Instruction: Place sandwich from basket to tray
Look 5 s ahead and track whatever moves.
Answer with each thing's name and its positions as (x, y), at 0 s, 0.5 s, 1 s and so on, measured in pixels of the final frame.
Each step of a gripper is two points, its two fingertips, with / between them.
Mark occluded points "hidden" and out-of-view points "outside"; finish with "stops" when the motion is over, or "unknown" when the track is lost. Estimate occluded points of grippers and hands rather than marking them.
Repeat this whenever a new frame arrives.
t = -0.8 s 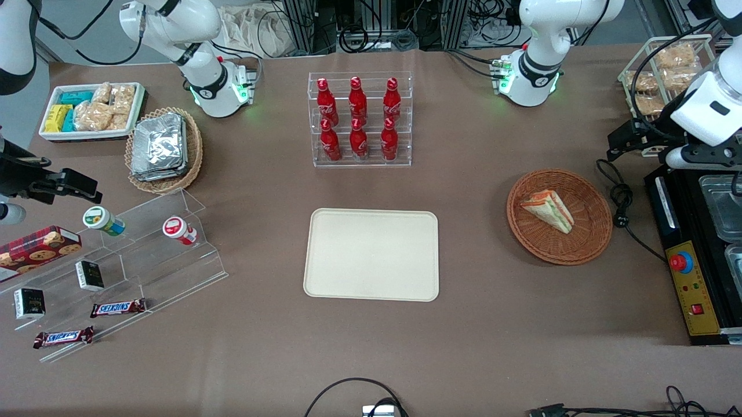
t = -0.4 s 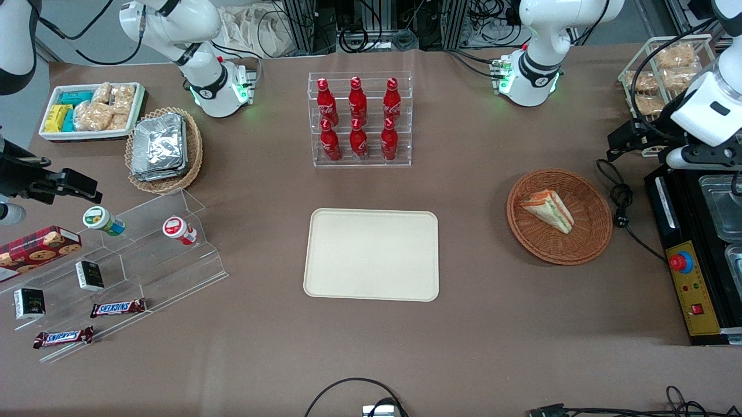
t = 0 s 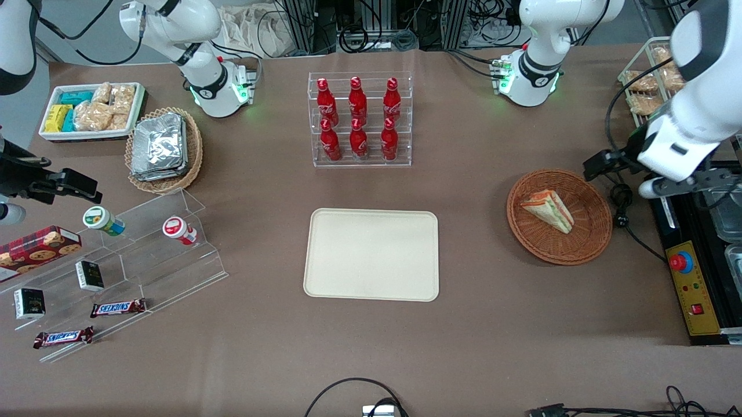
wrapped triangular sandwich: (550, 210) (550, 210) (550, 210) (550, 210) (550, 210) (550, 210) (550, 210) (556, 208) (564, 211) (538, 215) (502, 222)
gripper: (587, 178)/(628, 171) (556, 196)/(589, 182) (550, 200)/(577, 183) (543, 203)/(567, 185) (537, 208)/(558, 191) (535, 208)/(551, 195) (538, 206)/(546, 200) (545, 201)/(553, 196) (559, 194)/(566, 193) (533, 198)/(540, 199) (494, 202)/(502, 203)

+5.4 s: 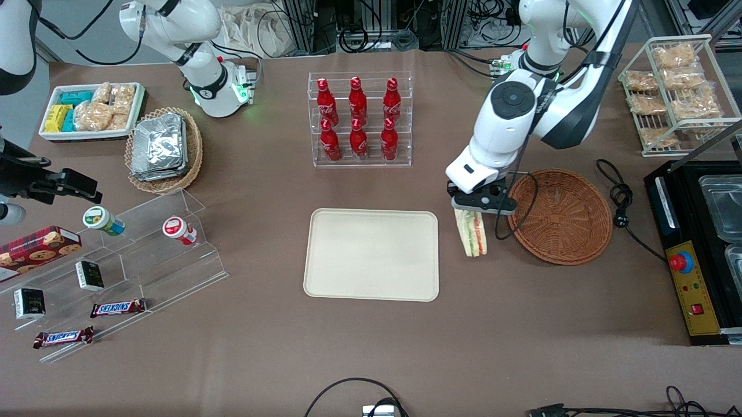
wrapped triangular sandwich: (471, 231) (440, 242) (422, 247) (415, 248) (413, 246) stops
gripper: (465, 209)/(473, 210) (432, 222)/(439, 223) (412, 229)/(419, 230) (409, 232)/(416, 233) (408, 231)/(414, 232) (397, 229)/(423, 233) (396, 242)/(429, 244) (425, 258)/(461, 252) (479, 266)/(518, 253) (504, 258)/(546, 247) (570, 231)/(617, 226)

